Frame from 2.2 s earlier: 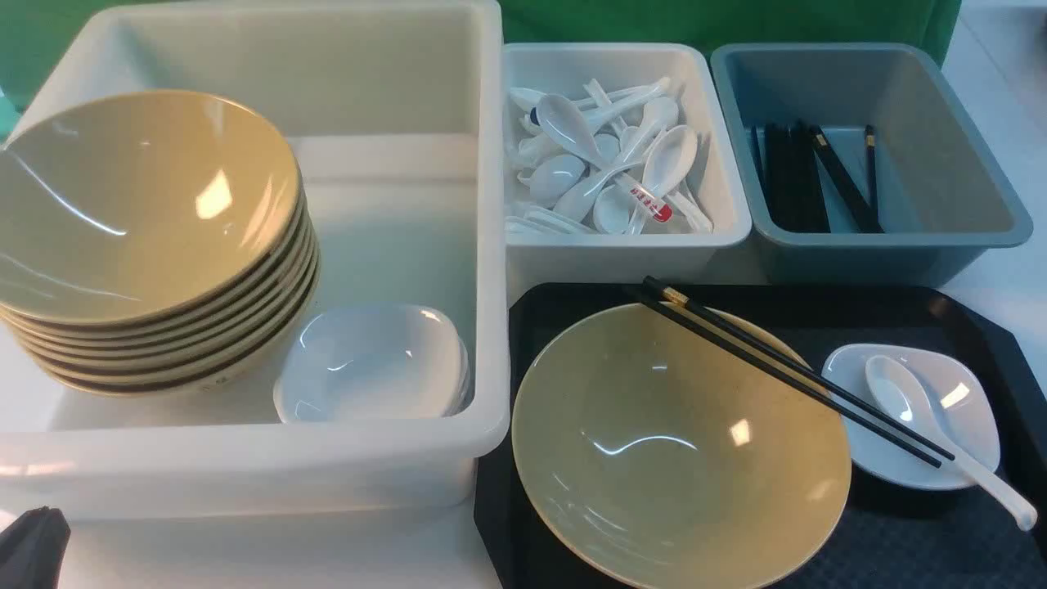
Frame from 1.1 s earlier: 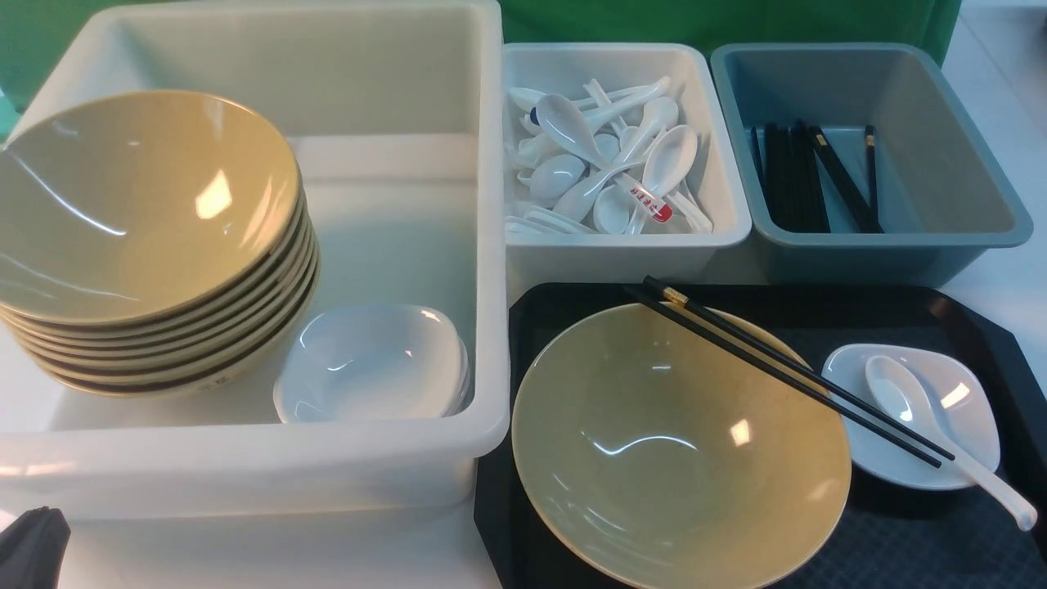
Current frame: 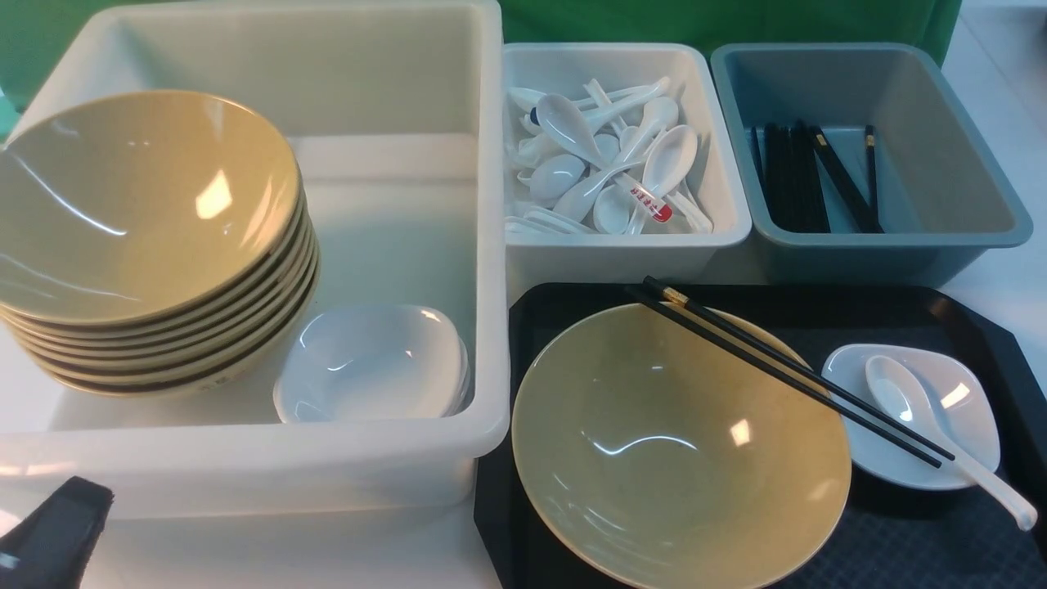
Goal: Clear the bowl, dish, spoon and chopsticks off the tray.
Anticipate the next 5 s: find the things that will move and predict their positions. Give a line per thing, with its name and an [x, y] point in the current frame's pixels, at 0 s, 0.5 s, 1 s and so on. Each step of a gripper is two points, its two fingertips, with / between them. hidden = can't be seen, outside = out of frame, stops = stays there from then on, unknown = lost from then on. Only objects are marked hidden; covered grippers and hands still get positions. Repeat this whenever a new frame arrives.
black chopsticks: [792, 373] [792, 373] [792, 373] [792, 373] [792, 373] [792, 373] [793, 374] [795, 378] [864, 122] [861, 103] [828, 186]
robot's left gripper: [93, 500]/[93, 499] [113, 485]/[113, 484] [78, 341]/[79, 341] [242, 354]/[242, 355] [389, 428]/[389, 429] [378, 452]/[379, 453] [375, 449]/[376, 449] [373, 448]/[374, 448] [425, 323]/[425, 323] [439, 311]/[440, 311] [444, 291]/[445, 292]
robot's right gripper: outside outside outside outside [780, 312]/[815, 267] [725, 379]/[762, 328] [716, 392]/[752, 344] [739, 365]/[749, 352] [807, 82]/[825, 72] [841, 9]/[859, 8] [879, 74]/[948, 64]

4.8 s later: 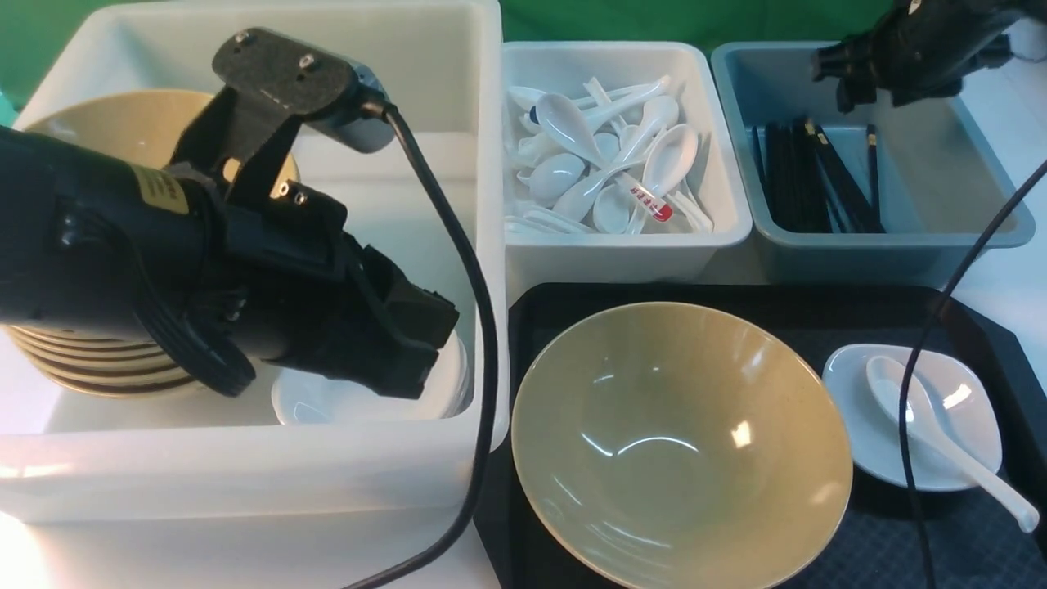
white soup spoon: [941, 435] [941, 435] [941, 435] [950, 427] [914, 300] [716, 59] [624, 127] hidden hidden hidden hidden
large tan bowl: [681, 445] [681, 445] [681, 445] [681, 445] [681, 445] [682, 445] [681, 445] [681, 445] [681, 446] [721, 437] [514, 194]
small white dish: [911, 416] [911, 416] [911, 416] [916, 428] [924, 445] stops
robot's left gripper: [437, 324]/[438, 324] [563, 232]/[564, 232] [664, 293]/[665, 294] [636, 340]/[636, 341] [521, 275]/[521, 275] [285, 373]/[286, 374] [348, 296]/[350, 298] [566, 257]/[608, 298] [576, 291]/[623, 341] [640, 345]/[645, 349] [460, 87]/[463, 87]
robot's right gripper: [842, 102]/[893, 100] [991, 105]/outside [953, 472]/[1027, 447] [915, 483]/[974, 460] [910, 308]/[945, 294] [677, 50]/[707, 43] [672, 5]/outside [888, 2]/outside outside outside [926, 148]/[931, 143]

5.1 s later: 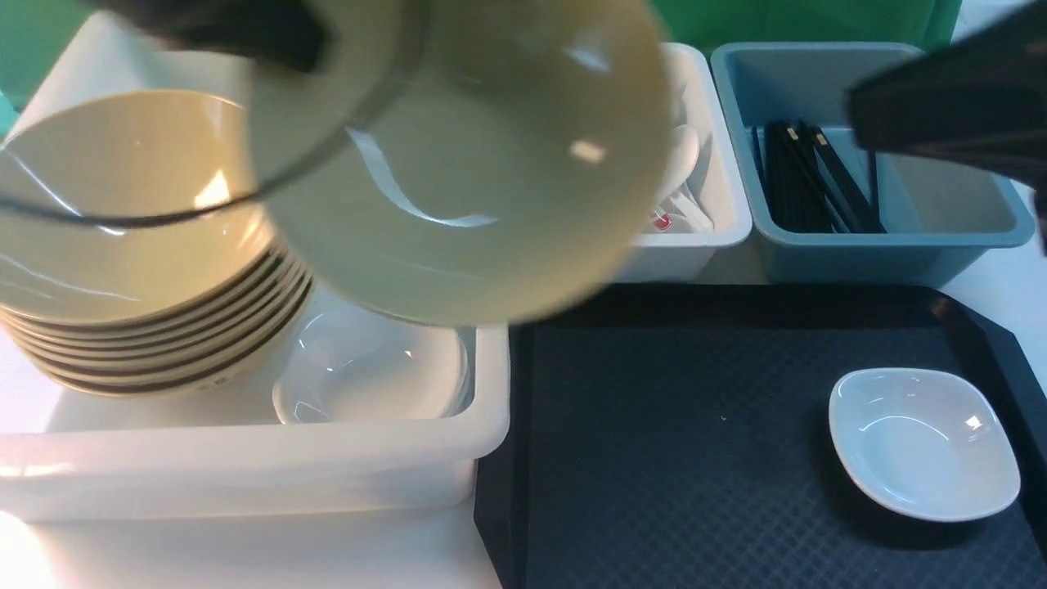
large tan bowl: [460, 134] [142, 142] [131, 197] stops
small white dish: [924, 445] [924, 445] [924, 445] [924, 445] [924, 445] [932, 451] [874, 339] [681, 281] [431, 315] [377, 347] [368, 362]
robot's left gripper: [302, 49]/[305, 49] outside outside [246, 135]/[285, 142] [749, 313]/[765, 325] [822, 375]/[884, 417] [890, 379]/[893, 381] [447, 8]/[450, 9] [318, 264]/[320, 264] [245, 251]/[320, 275] outside
robot's right gripper: [849, 113]/[852, 108] [607, 157]/[610, 151] [609, 165]/[612, 159] [875, 180]/[880, 175] outside outside outside [848, 241]/[853, 235] [667, 223]/[672, 216] [667, 226]/[671, 219] [681, 222]/[686, 215]

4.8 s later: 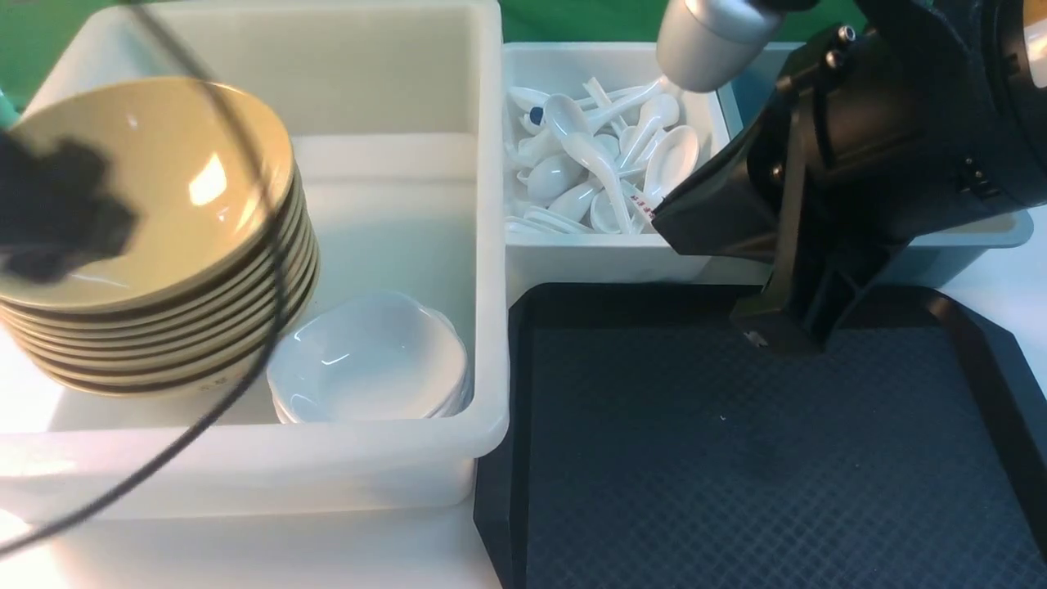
robot's left gripper: [23, 199]/[115, 228] outside outside outside outside outside outside outside outside [31, 530]/[32, 530] [46, 530]/[46, 530]
robot's right gripper: [670, 226]/[674, 219] [711, 274]/[716, 266] [819, 284]/[825, 274] [817, 285]/[823, 275] outside outside outside stops

